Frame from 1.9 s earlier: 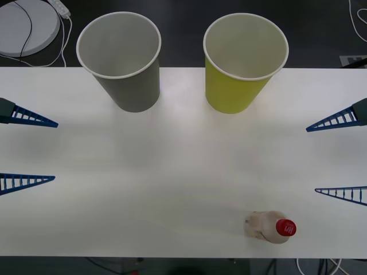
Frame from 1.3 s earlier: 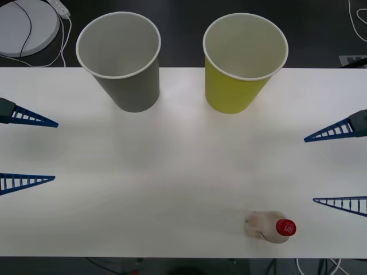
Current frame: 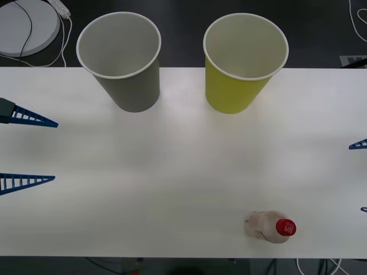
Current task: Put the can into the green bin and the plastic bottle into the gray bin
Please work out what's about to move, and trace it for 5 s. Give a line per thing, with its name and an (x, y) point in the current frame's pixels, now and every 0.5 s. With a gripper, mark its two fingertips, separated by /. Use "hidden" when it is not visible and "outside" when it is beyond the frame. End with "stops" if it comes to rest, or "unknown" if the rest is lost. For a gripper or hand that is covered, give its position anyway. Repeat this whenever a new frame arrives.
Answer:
robot's right gripper: (366, 208)/(354, 151) outside/(361, 173) outside/(362, 185) (359, 237)/(357, 190) (341, 242)/(340, 196) (328, 243)/(327, 197) (315, 247)/(313, 200) (303, 251)/(299, 204) (287, 252)/(282, 204) (275, 253)/(269, 205) (267, 253)/(261, 205)

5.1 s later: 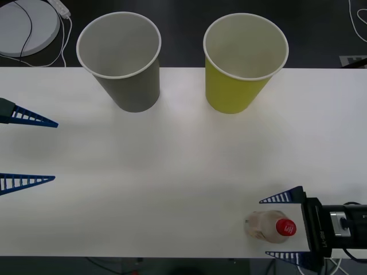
plastic bottle with red cap: (270, 226) (270, 226) (270, 229) (274, 230) (281, 226) (295, 221) (312, 217) (321, 212) (324, 202) (325, 189) (320, 174)
robot's right gripper: (266, 253)/(260, 206) (263, 255)/(256, 207) (260, 250)/(255, 215) (258, 239)/(256, 227) (264, 235)/(262, 223) (282, 227)/(280, 215) (298, 221)/(297, 208) (305, 216)/(304, 203) (305, 204)/(305, 190) (309, 191)/(309, 178) (297, 171)/(300, 159)

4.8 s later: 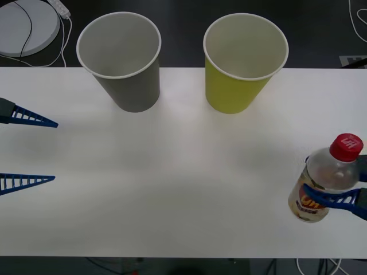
plastic bottle with red cap: (324, 180) (314, 165) (310, 159) (302, 151) (291, 141) (281, 123) (271, 95) (262, 69) (237, 51) (211, 35) (189, 25)
robot's right gripper: (303, 179)/(304, 166) (291, 162)/(295, 151) (286, 156)/(291, 145) (278, 145)/(284, 135) (260, 140)/(266, 129) (254, 126)/(259, 115) (245, 96)/(249, 86) (236, 71)/(241, 62) (210, 52)/(215, 45) (184, 38)/(190, 31) (162, 24)/(168, 17)

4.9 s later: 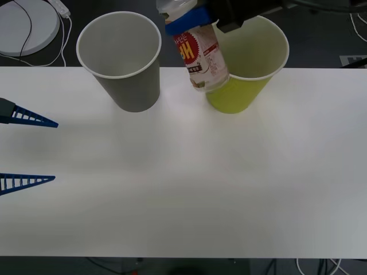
plastic bottle with red cap: (191, 26) (174, 19) (156, 12) (141, 6) (132, 4) (124, 2) (118, 3) (120, 18) (130, 47) (137, 67) (136, 68)
robot's right gripper: (164, 26)/(171, 19) (145, 14)/(152, 8) (130, 9)/(138, 3) outside outside outside outside (97, 1)/outside (83, 5)/outside (83, 5)/outside (89, 4)/outside

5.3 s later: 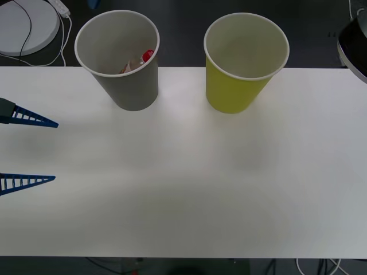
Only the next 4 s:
robot's right gripper: (93, 4)/outside (108, 7)/outside (136, 16)/outside (174, 38)/(188, 10) (215, 72)/(218, 34) (249, 109)/(247, 61) (280, 141)/(273, 87) (307, 173)/(295, 116) (316, 194)/(304, 138)

